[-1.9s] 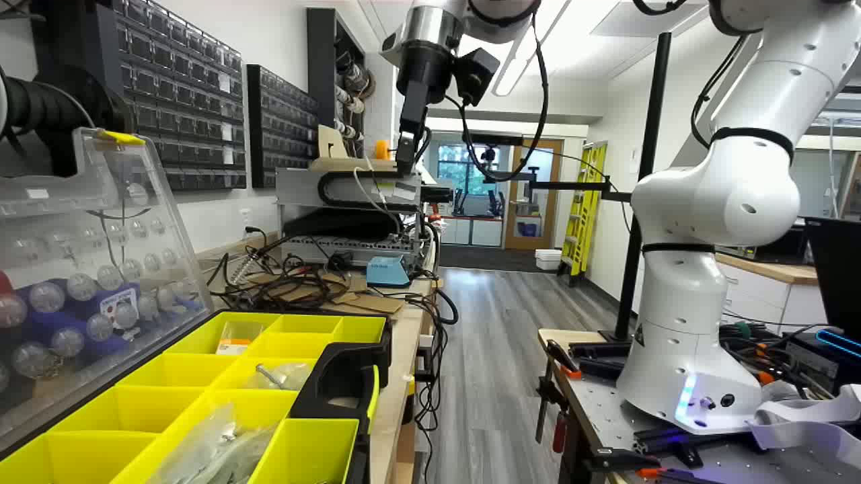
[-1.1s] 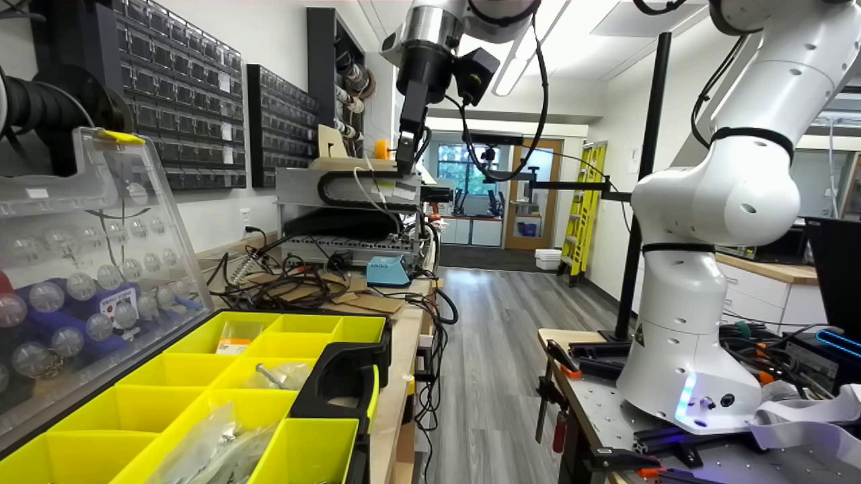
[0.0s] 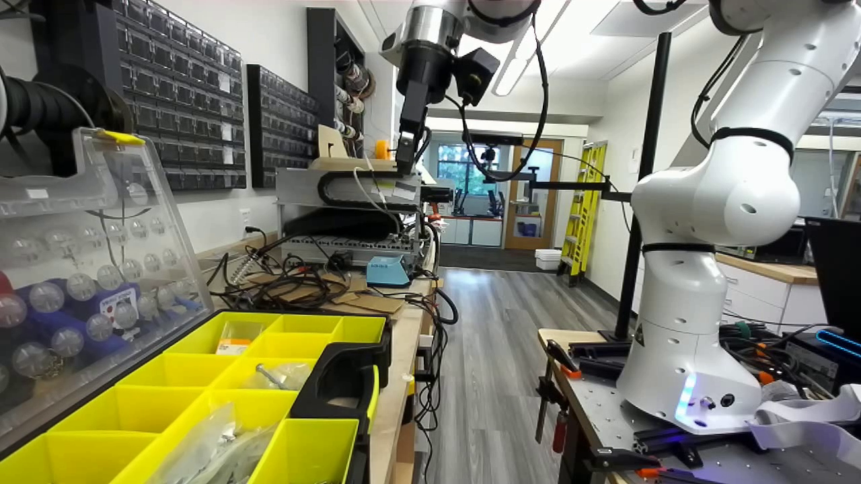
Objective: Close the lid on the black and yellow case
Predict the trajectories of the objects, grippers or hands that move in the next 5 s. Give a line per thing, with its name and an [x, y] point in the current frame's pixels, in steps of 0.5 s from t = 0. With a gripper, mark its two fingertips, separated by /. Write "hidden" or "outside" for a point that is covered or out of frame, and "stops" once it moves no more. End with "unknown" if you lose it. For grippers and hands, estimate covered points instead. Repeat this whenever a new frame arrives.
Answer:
gripper: [403, 172]/[401, 163] [383, 169]/[381, 160] [325, 167]/[326, 163] [289, 174]/[286, 175] [286, 175]/[282, 176] [250, 164]/[237, 168] [219, 150]/[199, 155] [197, 141]/[170, 147] [182, 131]/[150, 136] [168, 125]/[132, 130] [159, 134]/[122, 141]

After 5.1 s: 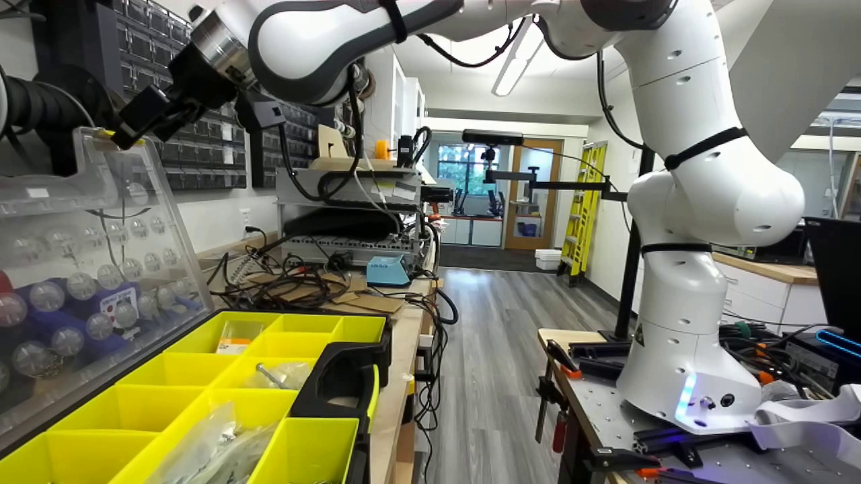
clear case lid with yellow latches: [87, 276] [87, 276] [85, 276] [84, 277] [86, 276] [93, 270] [97, 262] [100, 254] [106, 256] [119, 266] [157, 302]
gripper: [158, 136]/[121, 143] [145, 132]/[105, 139] [136, 136]/[103, 144] [128, 140]/[105, 145] [130, 138]/[108, 144] [153, 133]/[133, 138] [183, 129]/[167, 134] [214, 131]/[202, 137] [239, 136]/[232, 144] [273, 147]/[271, 156] [323, 175]/[326, 184]

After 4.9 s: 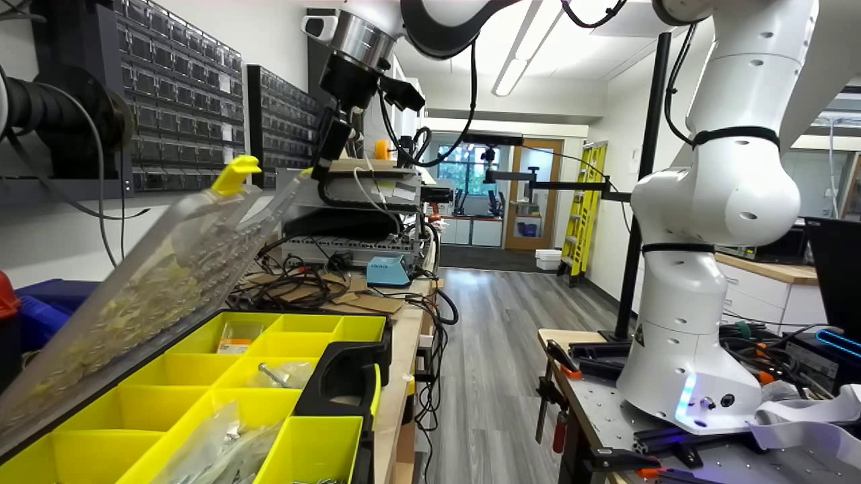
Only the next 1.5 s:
clear case lid with yellow latches: [153, 294] [182, 350] [214, 387] [226, 402]
gripper: [315, 169]/[318, 178] [354, 207]/[370, 223] [357, 210]/[377, 226] [353, 202]/[379, 209]

